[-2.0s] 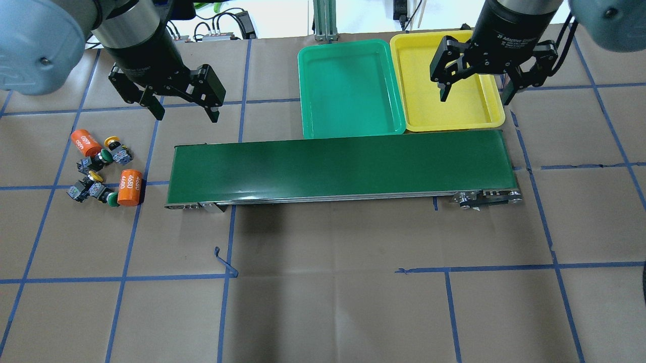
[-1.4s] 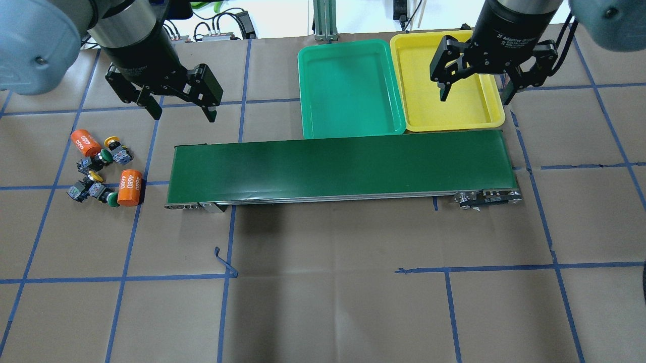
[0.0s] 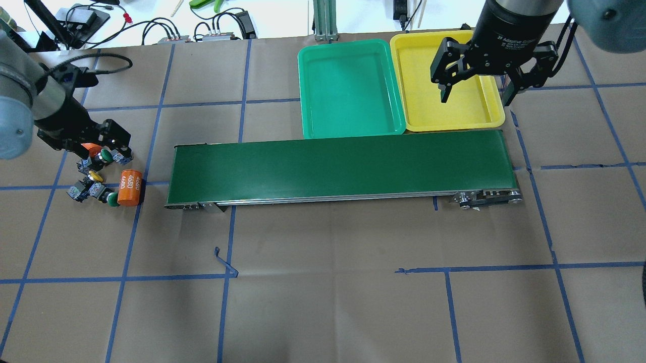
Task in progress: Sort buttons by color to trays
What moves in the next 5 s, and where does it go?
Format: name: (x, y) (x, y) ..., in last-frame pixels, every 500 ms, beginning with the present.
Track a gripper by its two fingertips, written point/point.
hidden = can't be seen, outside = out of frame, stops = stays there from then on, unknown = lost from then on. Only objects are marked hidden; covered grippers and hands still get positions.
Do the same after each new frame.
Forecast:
orange cylinder: (129, 188) (129, 188) (133, 188) (138, 180) (143, 169) (148, 158) (180, 155) (200, 156) (217, 170) (234, 168) (256, 167)
robot's left gripper: (91, 158)/(130, 157) (112, 179)/(146, 177) (121, 188)/(151, 186) (128, 195)/(147, 194) (126, 181)/(145, 182) (143, 160)/(156, 170) (174, 153)/(178, 169) (201, 154)/(199, 171) (207, 155)/(203, 181) (168, 144)/(171, 175) (124, 156)/(122, 186)
robot's right gripper: (445, 99)/(501, 103) (445, 99)/(501, 103) (445, 99)/(501, 103) (445, 99)/(501, 103) (444, 99)/(500, 102) (441, 105)/(495, 100) (423, 139)/(455, 107) (428, 145)/(427, 104) (424, 148)/(418, 107) (415, 160)/(409, 119) (417, 164)/(410, 122)

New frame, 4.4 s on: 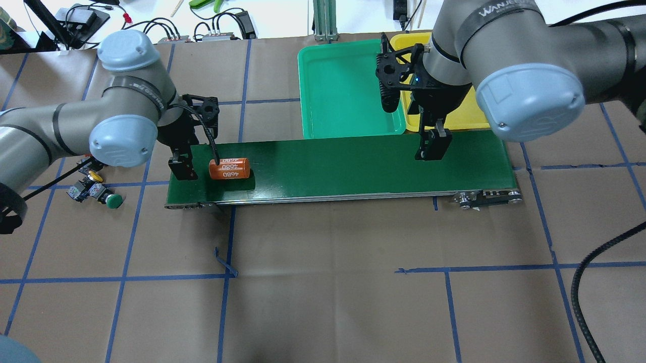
orange cylinder: (229, 168) (251, 168) (273, 167) (294, 166) (316, 165) (337, 164) (359, 163) (381, 162) (403, 161) (425, 160) (446, 158)
green push button: (106, 195) (106, 195) (106, 195) (106, 193) (105, 190) (104, 187) (130, 178) (173, 165) (205, 161) (227, 164) (250, 167)
robot's left gripper: (183, 144)/(184, 176) (131, 152)/(132, 182) (112, 168)/(98, 199) (109, 178)/(90, 208) (114, 182)/(96, 210) (110, 187)/(102, 201) (118, 169)/(113, 183) (172, 153)/(170, 167) (207, 157)/(207, 172) (186, 146)/(188, 175) (139, 138)/(141, 166)

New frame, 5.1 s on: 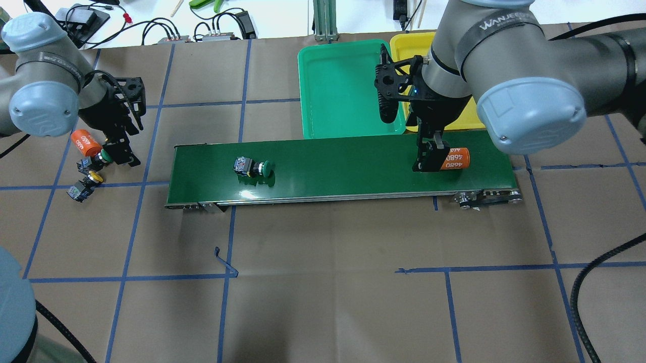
orange cylinder: (449, 158) (471, 158) (494, 157) (516, 156) hidden hidden hidden (554, 164) stops
orange cylinder: (86, 142) (86, 142) (86, 142) (86, 142) (87, 142) (88, 137) (98, 131) (147, 137) (196, 155) (217, 169) (239, 167)
green push button: (253, 167) (274, 166) (295, 165) (315, 164) (335, 163) (357, 161) (376, 157) (393, 145) (393, 112) (367, 98) (350, 119)
robot's left gripper: (135, 135)/(136, 163) (102, 125)/(86, 154) (86, 136)/(63, 162) (89, 126)/(68, 151) (101, 132)/(83, 154) (96, 137)/(86, 150) (99, 126)/(89, 140) (148, 129)/(142, 144) (204, 151)/(202, 166) (215, 157)/(212, 179) (176, 136)/(179, 165)
robot's right gripper: (416, 168)/(411, 127) (413, 166)/(410, 125) (395, 155)/(395, 115) (351, 161)/(355, 124) (337, 169)/(340, 135) (359, 177)/(361, 144) (377, 170)/(378, 153) (396, 165)/(397, 150) (399, 116)/(399, 100) (369, 103)/(368, 88) (359, 113)/(358, 86)

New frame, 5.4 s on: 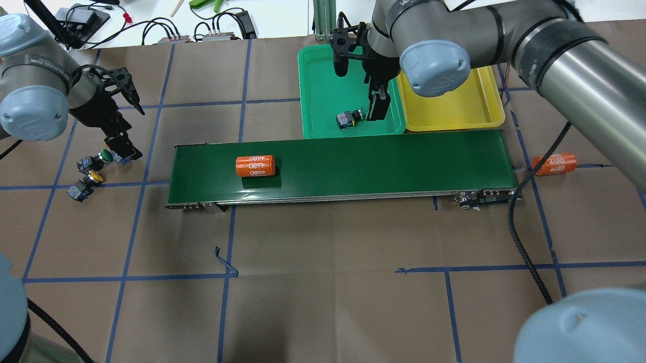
orange cylinder: (255, 165) (273, 165) (294, 165) (317, 163) (336, 162) (347, 162) (383, 160) (405, 159) (426, 158) (446, 157) (469, 156)
yellow push button: (85, 187) (85, 187) (85, 187) (85, 187) (85, 185) (86, 180) (189, 157) (227, 173) (251, 173) (271, 172) (293, 171)
robot's left gripper: (130, 131)/(139, 157) (89, 149)/(103, 171) (66, 173)/(83, 192) (73, 181)/(87, 196) (78, 185)/(86, 193) (107, 163)/(113, 173) (193, 154)/(194, 167) (217, 166)/(216, 187) (154, 147)/(159, 176) (96, 134)/(106, 160) (84, 134)/(92, 158)
robot's right gripper: (370, 119)/(369, 85) (378, 131)/(376, 95) (385, 144)/(383, 106) (390, 150)/(387, 110) (390, 150)/(387, 110) (390, 151)/(387, 111) (390, 151)/(387, 112) (390, 152)/(387, 112) (390, 152)/(387, 112) (381, 150)/(379, 112) (357, 156)/(358, 120)

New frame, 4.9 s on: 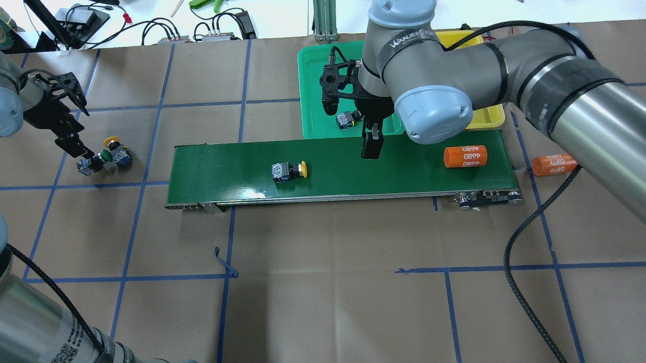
orange cylinder: (465, 156) (486, 155) hidden hidden (533, 161) stops
yellow push button: (289, 171) (311, 170) (328, 169) (352, 169) (376, 163) (401, 137) (417, 118) (425, 113) (433, 108) (437, 106) hidden
green push button: (94, 162) (94, 162) (94, 162) (100, 151) (152, 146) (200, 160) (225, 170) (246, 170) (268, 170) (289, 169) (310, 168)
robot's left gripper: (82, 131)/(91, 155) (93, 146)/(98, 170) (96, 155)/(100, 172) (97, 151)/(99, 160) (154, 139)/(154, 149) (211, 162)/(209, 173) (208, 156)/(205, 179) (152, 131)/(140, 161) (115, 137)/(95, 163) (124, 138)/(103, 162) (134, 140)/(114, 163)
robot's right gripper: (365, 155)/(365, 118) (328, 164)/(331, 129) (332, 176)/(334, 143) (350, 178)/(352, 151) (374, 174)/(375, 159) (404, 149)/(403, 132) (430, 108)/(428, 92) (442, 102)/(441, 87) (449, 102)/(448, 71) (426, 111)/(426, 76) (384, 133)/(387, 96)

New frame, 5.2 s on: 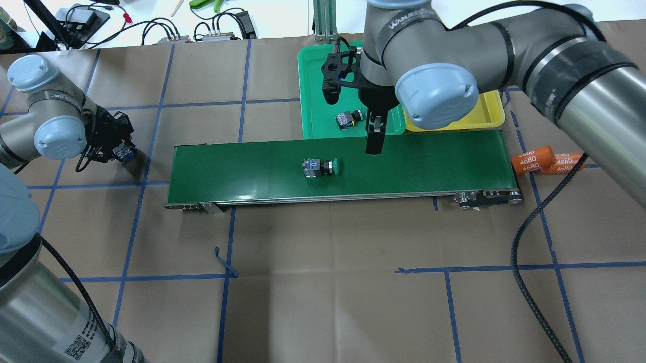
green push button: (320, 167) (342, 166) (364, 166) (382, 165) (404, 153) (407, 110) (377, 82) (354, 102) (352, 105) (352, 105) hidden
yellow push button: (120, 149) (113, 144) (146, 147) (183, 159) (208, 170) (229, 173) (249, 171) (270, 170) (291, 168) (312, 167) (333, 167)
robot's left gripper: (131, 146)/(121, 159) (126, 141)/(118, 155) (150, 142)/(147, 157) (200, 156)/(200, 171) (214, 165)/(216, 181) (202, 150)/(215, 177) (170, 145)/(203, 160) (148, 125)/(195, 125) (149, 119)/(199, 118) stops
robot's right gripper: (371, 149)/(374, 113) (345, 173)/(349, 139) (358, 185)/(355, 151) (385, 187)/(382, 157) (405, 169)/(403, 157) (408, 118)/(407, 106) (377, 85)/(376, 73) (354, 95)/(354, 71) (372, 104)/(372, 71) (386, 129)/(385, 94) (355, 157)/(359, 123)

